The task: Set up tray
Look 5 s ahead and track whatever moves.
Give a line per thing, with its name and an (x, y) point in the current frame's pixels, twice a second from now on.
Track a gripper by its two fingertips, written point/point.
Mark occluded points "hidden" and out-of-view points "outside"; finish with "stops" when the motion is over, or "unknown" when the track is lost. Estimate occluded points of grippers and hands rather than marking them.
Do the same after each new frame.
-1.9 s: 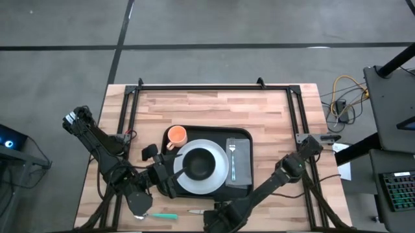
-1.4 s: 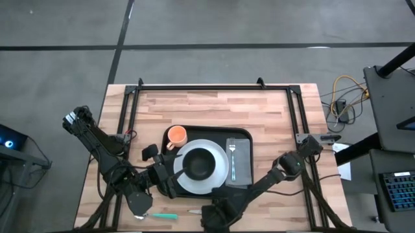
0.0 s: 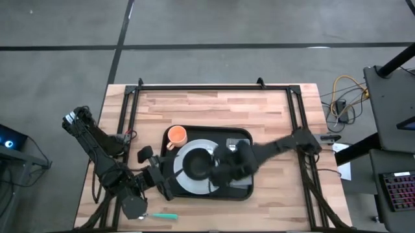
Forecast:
table knife with teal handle: (226, 165) (230, 140) (231, 140) (234, 146) (237, 152) (238, 156) stops
robot's left gripper: (179, 156)/(184, 167) (176, 153)/(181, 163) (160, 151)/(164, 162) (159, 151)/(164, 162) (160, 152)/(164, 163) (160, 153)/(164, 164) (160, 156)/(163, 167) (154, 173)/(155, 183) (151, 189)/(154, 199) (153, 194)/(158, 203) (135, 205)/(144, 208)
robot's right gripper: (225, 163)/(225, 163) (230, 142)/(230, 142) (231, 142)/(231, 142) (236, 150)/(236, 150) (238, 154)/(238, 154) (237, 158)/(237, 158) (235, 159)/(239, 159) (237, 152)/(240, 150) (252, 155)/(257, 151) stops

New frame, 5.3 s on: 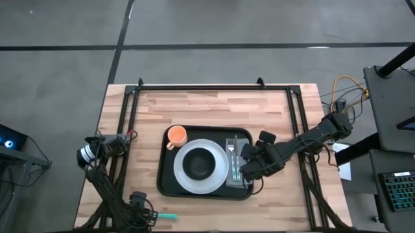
robot's left gripper: (129, 209)/(138, 212) (127, 205)/(136, 209) (129, 222)/(138, 226) (149, 217)/(157, 220) (154, 215)/(160, 221) (147, 209)/(149, 219) (155, 210)/(156, 220) (151, 209)/(150, 219) (149, 211)/(149, 215) (147, 214)/(147, 214) (156, 206)/(156, 206)
robot's right gripper: (253, 155)/(256, 148) (253, 157)/(256, 150) (253, 157)/(256, 151) (256, 156)/(258, 149) (255, 154)/(257, 147) (255, 155)/(258, 148) (253, 161)/(256, 154) (247, 169)/(250, 163) (248, 171)/(251, 166) (246, 175)/(248, 170) (224, 196)/(224, 191)

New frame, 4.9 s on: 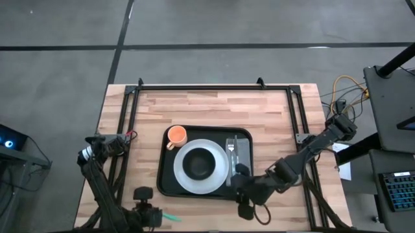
spoon with teal handle: (159, 214) (172, 201) (184, 188) (197, 175) (200, 165) (204, 154) (207, 146) (209, 147) (212, 148) (220, 146) (229, 144)
robot's left gripper: (149, 208)/(149, 208) (177, 184)/(177, 184) (193, 170)/(193, 170) (194, 166)/(194, 166) (200, 148)/(200, 148) (201, 142)/(201, 142) (202, 139)/(202, 139) (206, 140)/(206, 140) (206, 140)/(206, 140) (204, 140)/(204, 140) (200, 138)/(200, 140)
robot's right gripper: (226, 198)/(226, 194) (221, 190)/(222, 186) (216, 178)/(217, 174) (207, 178)/(208, 170) (208, 160)/(212, 152) (208, 152)/(211, 145) (207, 151)/(211, 144) (207, 150)/(210, 144) (208, 148)/(209, 147) (213, 145)/(214, 144) (221, 141)/(221, 140)

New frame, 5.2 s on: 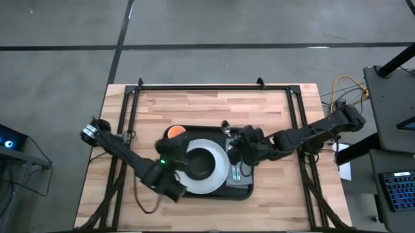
spoon with teal handle: (232, 143) (238, 152) (242, 158) (243, 161) stops
robot's left gripper: (189, 132)/(191, 136) (163, 122)/(167, 129) (153, 123)/(157, 130) (155, 126)/(158, 133) (155, 126)/(158, 133) (149, 134)/(152, 141) (156, 143)/(158, 151) (166, 142)/(166, 150) (163, 145)/(162, 152) (158, 148)/(156, 155) (159, 149)/(157, 156)
robot's right gripper: (230, 142)/(231, 141) (242, 152)/(243, 152) (242, 158)/(243, 158) (242, 161)/(246, 161) (237, 156)/(244, 155) (251, 154)/(257, 150) (259, 153)/(264, 148) (258, 153)/(263, 146) (254, 158)/(259, 151) (254, 158)/(259, 150) (255, 162)/(259, 155)

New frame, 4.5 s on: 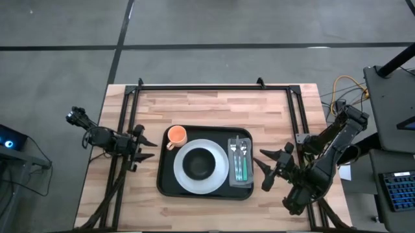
robot's right gripper: (254, 158)/(259, 150) (255, 162)/(259, 155) (283, 172)/(283, 165) (282, 199)/(281, 190) outside (296, 221)/(288, 216) (293, 201)/(286, 196) (296, 199)/(289, 194) (310, 197)/(303, 193) (319, 193)/(312, 190) (320, 191)/(313, 188)

